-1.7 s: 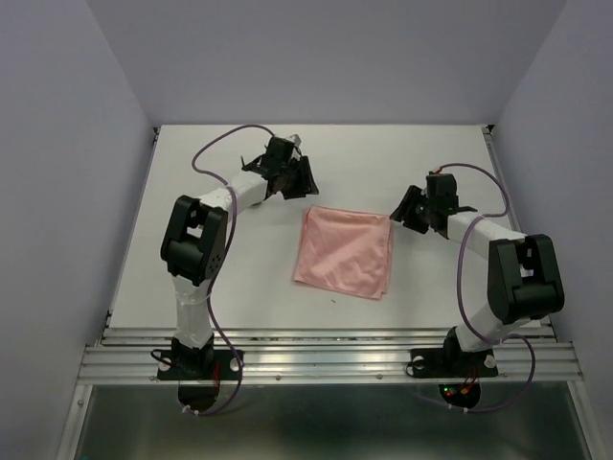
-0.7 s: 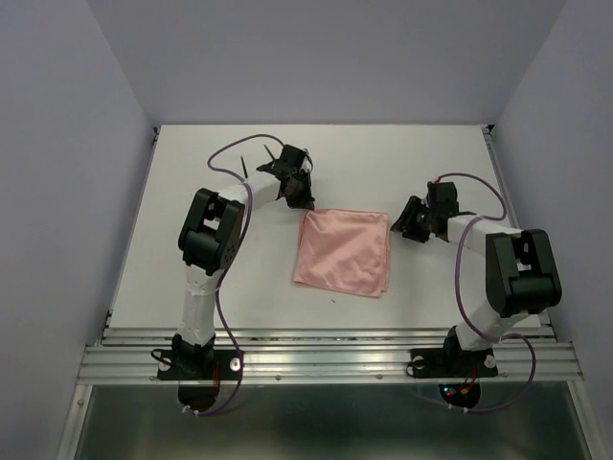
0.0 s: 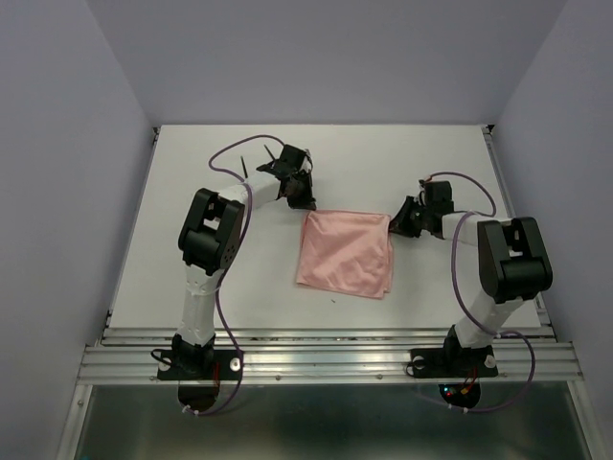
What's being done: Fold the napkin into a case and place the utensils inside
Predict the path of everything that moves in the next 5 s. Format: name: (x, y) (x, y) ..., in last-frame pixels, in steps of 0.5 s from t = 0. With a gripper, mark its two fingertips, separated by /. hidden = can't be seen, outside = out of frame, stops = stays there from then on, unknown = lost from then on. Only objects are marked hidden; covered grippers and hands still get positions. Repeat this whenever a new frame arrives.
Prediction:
robot's left gripper: (315, 208)/(315, 208) (319, 203)/(319, 203) (316, 205)/(320, 204) (298, 200)/(314, 196) (330, 210)/(333, 209) (347, 211)/(349, 210) (348, 218)/(348, 218) (349, 218)/(349, 218) (347, 218)/(348, 218) (341, 223)/(341, 223) (354, 225)/(354, 225)
robot's right gripper: (388, 227)/(388, 227) (397, 217)/(397, 217) (398, 221)/(408, 227) (399, 222)/(405, 225) (381, 210)/(394, 215) (382, 219)/(392, 222) (386, 222)/(386, 222) (366, 220)/(366, 220) (351, 218)/(351, 218) (366, 216)/(366, 216) (372, 218)/(372, 218)

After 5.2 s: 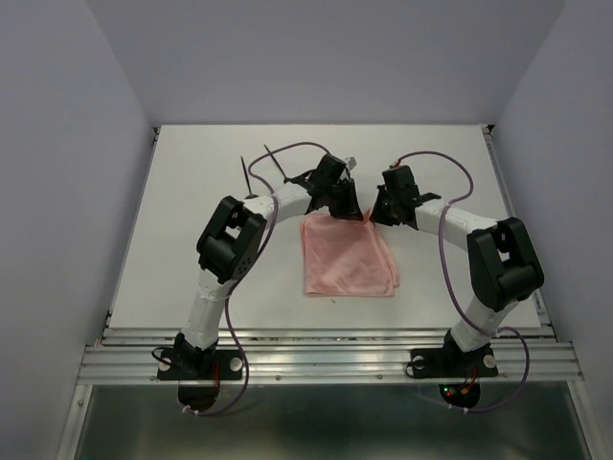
pink napkin: (346, 256) (345, 257) (343, 257) (340, 258) (336, 255) (333, 253) (331, 251) (333, 249) stops
robot's left gripper: (362, 218)/(362, 218) (361, 219)/(361, 219) (352, 218)/(352, 218) (353, 218)/(353, 218) (352, 217)/(352, 217) (351, 214)/(351, 214) (338, 213)/(338, 213) (324, 233)/(324, 233) stops
robot's right gripper: (372, 218)/(372, 218) (370, 218)/(370, 218) (368, 219)/(368, 219) (360, 221)/(360, 221) (347, 224)/(347, 224) (346, 221)/(346, 221) (346, 220)/(346, 220) (349, 219)/(349, 219) (348, 221)/(348, 221) (341, 214)/(341, 214) (338, 215)/(338, 215)

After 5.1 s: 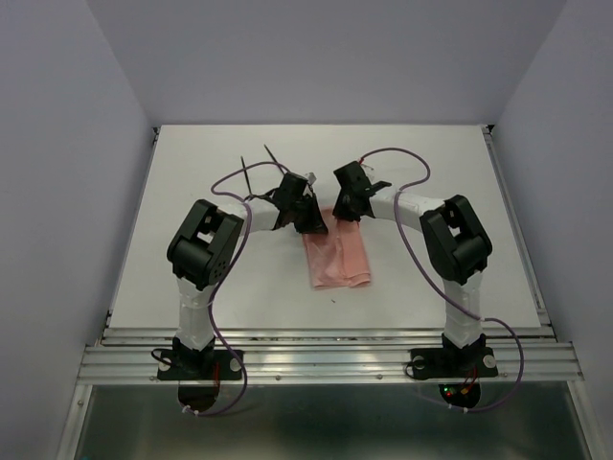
robot's left gripper: (326, 231)/(326, 231) (328, 230)/(329, 230) (342, 239)/(342, 239) (342, 241)/(342, 241) (342, 241)/(342, 241) (342, 241)/(342, 241) (329, 227)/(347, 225) (322, 218)/(345, 217) (326, 213)/(338, 212) (327, 210)/(329, 210) (331, 210)/(331, 210)
robot's right gripper: (338, 215)/(338, 215) (337, 214)/(337, 214) (337, 213)/(337, 213) (334, 211)/(351, 217) (361, 231)/(361, 231) (357, 254)/(357, 254) stops

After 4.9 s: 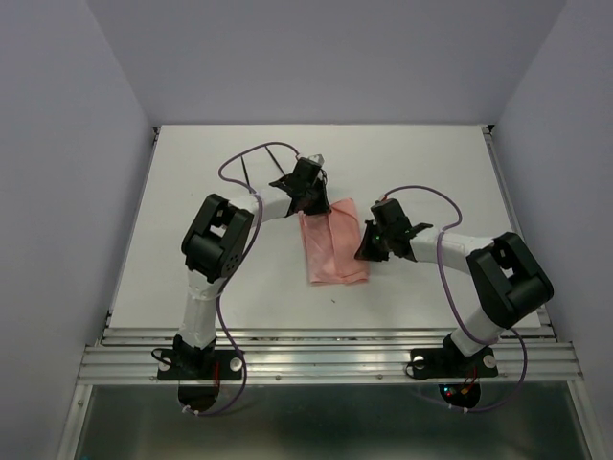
pink napkin: (334, 242) (334, 242) (333, 240) (332, 237) (330, 235) (330, 231) stops
robot's left gripper: (330, 210)/(330, 210) (332, 211)/(332, 211) (330, 209)/(330, 209) (329, 206)/(329, 206) (328, 203)/(328, 203) (330, 197)/(330, 197) stops
robot's right gripper: (356, 256)/(356, 256) (354, 219)/(354, 219) (350, 205)/(354, 206) (352, 212)/(363, 214) (355, 252)/(368, 255) (352, 255)/(364, 259) (348, 259)/(359, 262) (318, 251)/(322, 251) (314, 255)/(315, 255) stops

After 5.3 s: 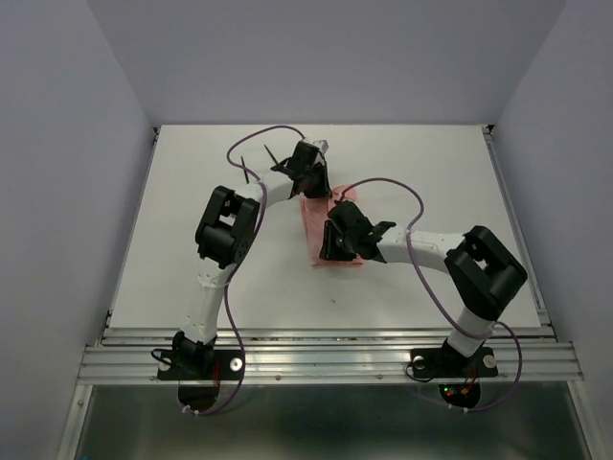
pink napkin: (332, 227) (332, 227) (332, 227) (332, 227) (334, 231) (337, 232) (343, 235) (341, 237) stops
robot's left gripper: (330, 196)/(330, 196) (331, 196)/(331, 196) (331, 196)/(331, 196) (332, 197)/(332, 197) (328, 201)/(335, 201) (318, 213)/(323, 213) (321, 231)/(321, 231) (321, 231)/(321, 231) (321, 231)/(321, 231) (320, 232)/(320, 232) (337, 204)/(337, 204)
robot's right gripper: (321, 255)/(329, 255) (352, 234)/(352, 234) (361, 220)/(361, 220) (350, 208)/(350, 208) (351, 216)/(351, 216) (354, 217)/(354, 217) (357, 219)/(357, 219) (346, 244)/(346, 244) (351, 250)/(351, 250) (354, 248)/(355, 248) (353, 219)/(354, 220)

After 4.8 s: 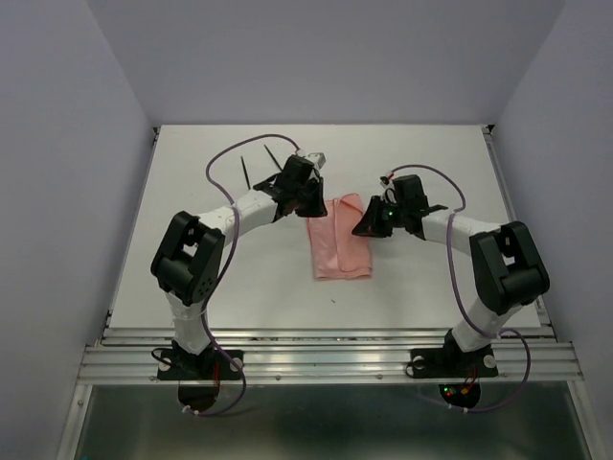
pink napkin: (339, 238) (337, 239) (336, 240) (337, 241) (338, 243) (339, 244) (339, 244) (336, 249) (332, 258) (337, 257) (339, 256)
robot's left gripper: (326, 214)/(326, 214) (341, 214)/(341, 214) (341, 217)/(341, 217) (342, 217)/(342, 217) (342, 220)/(345, 220) (328, 207)/(344, 207) (298, 228)/(314, 226) (300, 231)/(315, 228) (304, 229)/(311, 228) (317, 225)/(317, 225) (322, 223)/(322, 223)
robot's right gripper: (352, 231)/(353, 232) (353, 223)/(354, 224) (355, 240)/(355, 240) (356, 271)/(356, 272) (363, 271)/(364, 271) (361, 210)/(362, 210) (356, 203)/(356, 203) (357, 215)/(358, 215) (358, 222)/(359, 223) (357, 216)/(360, 217) (351, 216)/(354, 217)

